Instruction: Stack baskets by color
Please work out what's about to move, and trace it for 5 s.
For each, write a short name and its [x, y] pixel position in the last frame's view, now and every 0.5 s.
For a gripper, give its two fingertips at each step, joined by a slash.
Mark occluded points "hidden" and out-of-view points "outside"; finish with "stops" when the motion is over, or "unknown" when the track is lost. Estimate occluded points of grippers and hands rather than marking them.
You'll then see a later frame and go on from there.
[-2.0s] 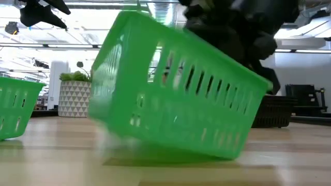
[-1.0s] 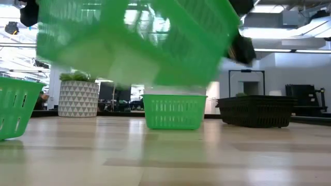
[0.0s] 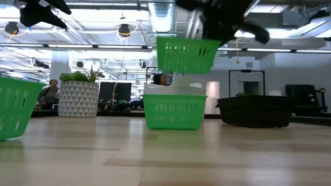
green plastic basket: [187, 55] [182, 72] [177, 94] [177, 107] stops
green plastic basket: [9, 108] [9, 108] [9, 108] [9, 108] [9, 108] [9, 108] [9, 108] [9, 108] [9, 108] [12, 107] [17, 108]
robot's left gripper: [66, 28]/[70, 16] [66, 29]/[70, 18] [66, 29]/[70, 18] [66, 29]/[70, 18] [63, 30]/[67, 17] [58, 30]/[60, 16] stops
robot's right gripper: [202, 40]/[203, 40] [197, 57]/[198, 57] [195, 74]/[199, 75] [193, 75]/[201, 76] [186, 41]/[203, 47] outside outside/[43, 10] outside/[35, 55] [9, 51]/[45, 66] [14, 56]/[49, 69] [23, 64]/[55, 74]

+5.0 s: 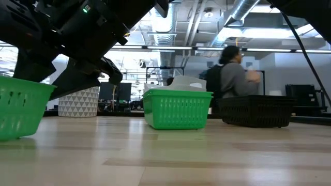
green plastic basket: [17, 108] [20, 108] [38, 81] [62, 13] [160, 1] [185, 42] [179, 63] [174, 82] [175, 97] [176, 103] [176, 103]
robot's left gripper: [58, 30]/[60, 16] [59, 30]/[61, 16] [59, 30]/[61, 16] [60, 30]/[62, 17] [61, 30]/[64, 17] [62, 30]/[64, 17] [61, 30]/[64, 17] [61, 30]/[64, 17] [61, 30]/[64, 17] [61, 30]/[64, 17] [77, 12]/outside
robot's right gripper: [23, 64]/[55, 74] [28, 67]/[58, 77] [55, 81]/[57, 81] [95, 4]/[96, 5] outside [206, 24]/[207, 24] [198, 55]/[200, 55] [192, 65]/[195, 66] [188, 65]/[199, 69] [185, 51]/[199, 56] outside

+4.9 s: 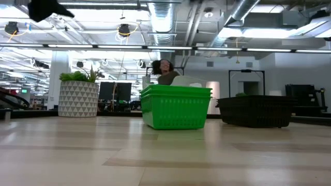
robot's left gripper: [73, 19]/[75, 4] [80, 6]/outside outside [69, 13]/outside [70, 28]/[59, 13] [72, 47]/[62, 34] [72, 51]/[63, 39] [71, 54]/[62, 43] [56, 4]/outside outside [54, 14]/outside
robot's right gripper: outside outside outside outside outside outside/[265, 5] outside/[264, 16] outside/[264, 17] outside/[250, 12] outside outside/[259, 13]

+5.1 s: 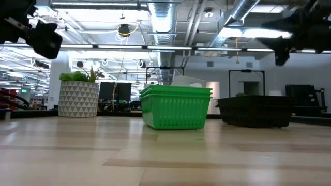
robot's left gripper: [56, 25]/[29, 6] [65, 25]/[43, 10] [71, 29]/[52, 15] stops
robot's right gripper: [263, 7]/[256, 22] [264, 29]/[257, 39] stops

